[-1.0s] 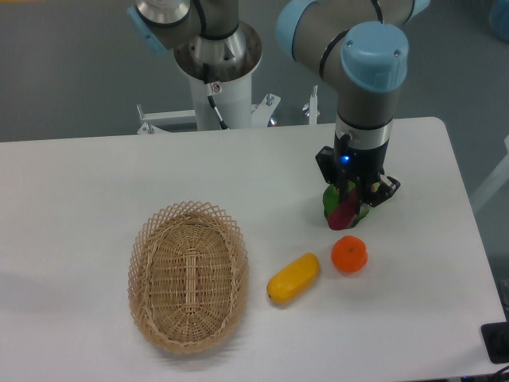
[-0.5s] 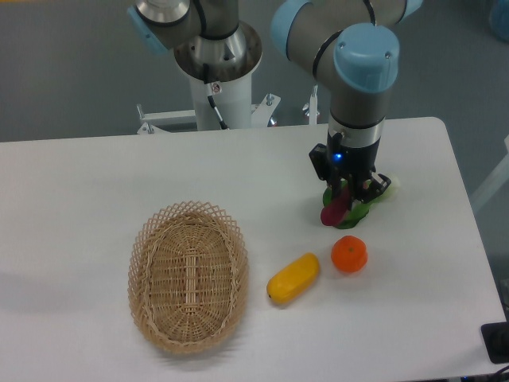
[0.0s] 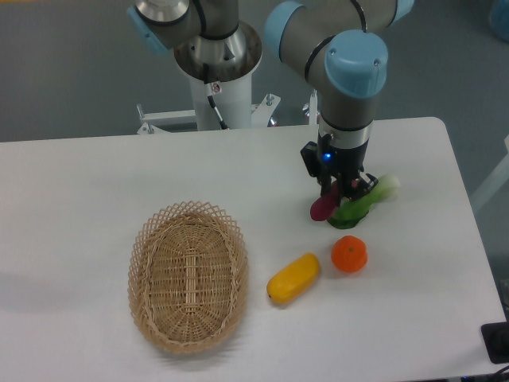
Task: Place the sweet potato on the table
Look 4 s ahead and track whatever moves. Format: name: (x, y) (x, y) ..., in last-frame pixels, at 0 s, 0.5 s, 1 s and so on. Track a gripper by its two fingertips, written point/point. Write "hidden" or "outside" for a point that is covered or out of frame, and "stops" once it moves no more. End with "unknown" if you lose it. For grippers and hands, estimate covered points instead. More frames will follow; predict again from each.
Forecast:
purple sweet potato: (335, 199) (319, 193) (299, 204) (286, 212) (283, 216) stops
gripper: (339, 201)/(326, 193) (323, 194)/(311, 186) (302, 208)/(292, 200) (286, 214)/(277, 206) (285, 218)/(275, 209) (302, 230)/(273, 203) (349, 243)/(312, 218) (408, 214)/(361, 189) (431, 182)/(388, 153)

